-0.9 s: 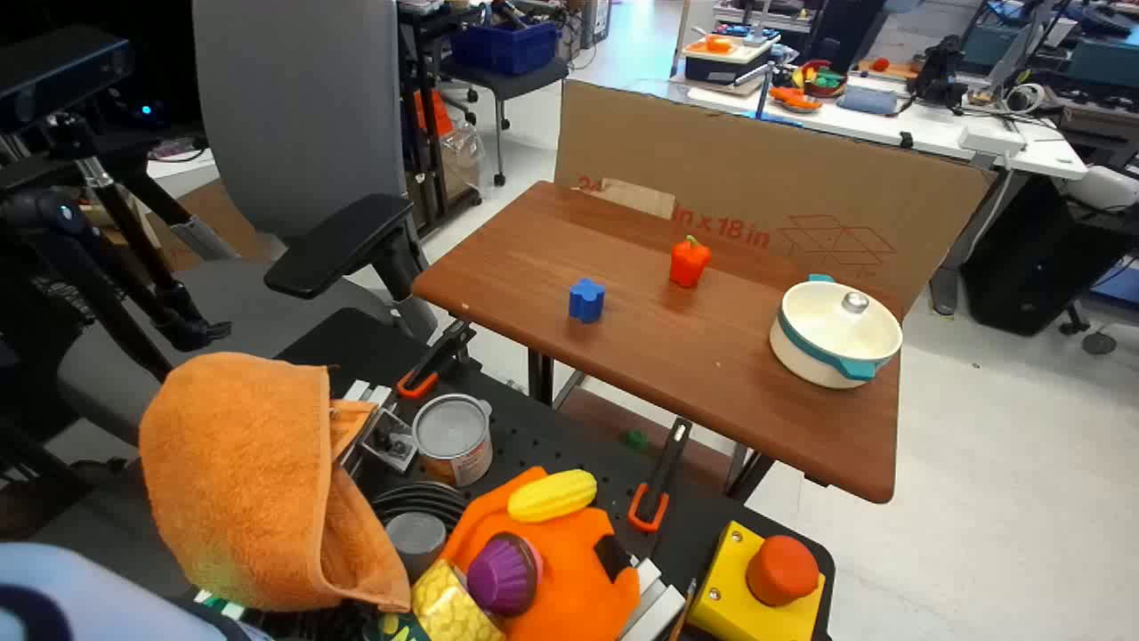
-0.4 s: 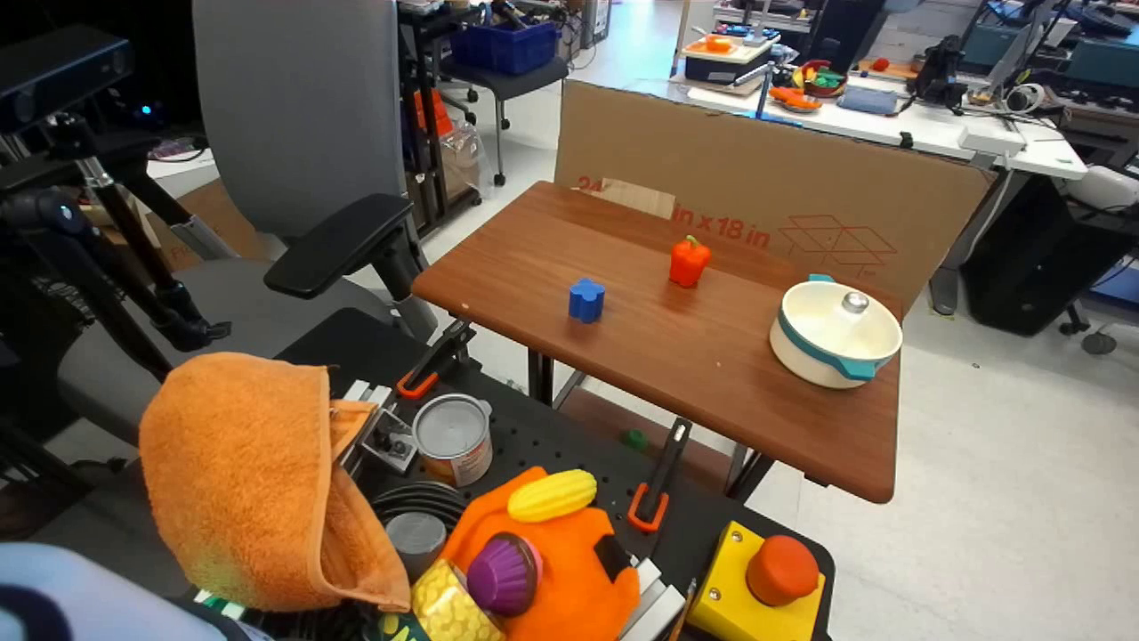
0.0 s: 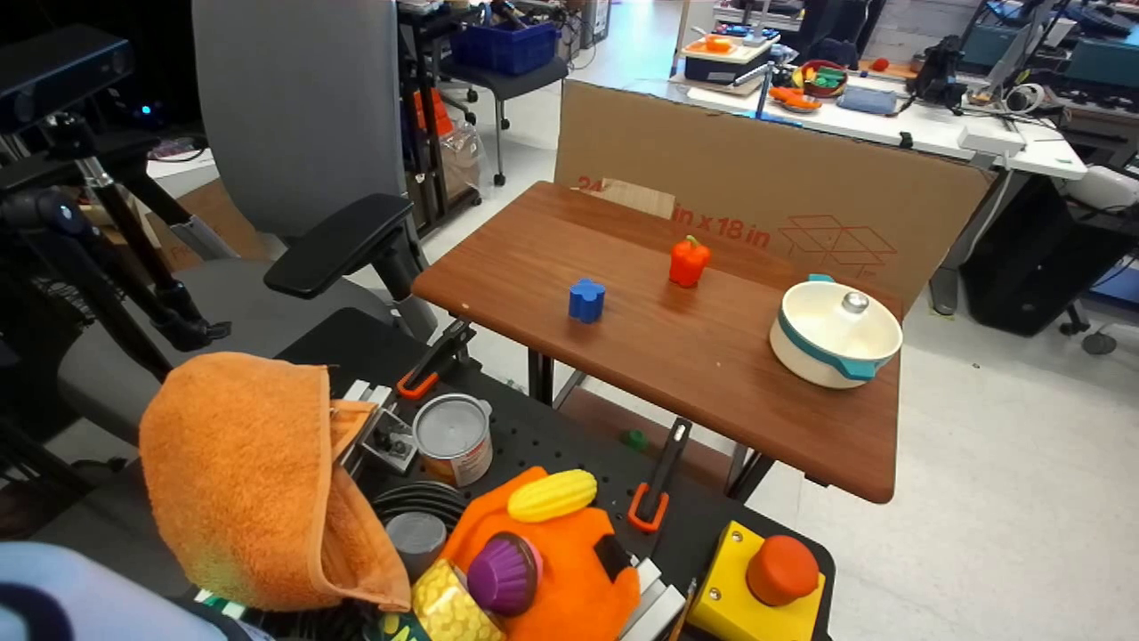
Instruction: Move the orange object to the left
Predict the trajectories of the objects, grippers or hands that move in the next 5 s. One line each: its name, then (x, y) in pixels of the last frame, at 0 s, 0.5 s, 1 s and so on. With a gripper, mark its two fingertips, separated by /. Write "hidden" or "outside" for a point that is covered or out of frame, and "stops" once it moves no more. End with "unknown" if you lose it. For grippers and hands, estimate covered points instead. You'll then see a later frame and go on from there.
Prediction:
orange toy bell pepper: (689, 262) (689, 262) (689, 262) (689, 262) (689, 262) (689, 262) (693, 259) (692, 243) (637, 158) (562, 170) (556, 208)
gripper: (813, 34)/outside (744, 65)/(652, 40) (762, 153)/(698, 123) (739, 186)/(694, 160) (719, 226)/(679, 204) (711, 255)/(673, 236) (710, 280)/(679, 266) (705, 263)/(686, 255) (638, 165)/(621, 156) (570, 190)/(554, 181) (560, 243)/(543, 234)

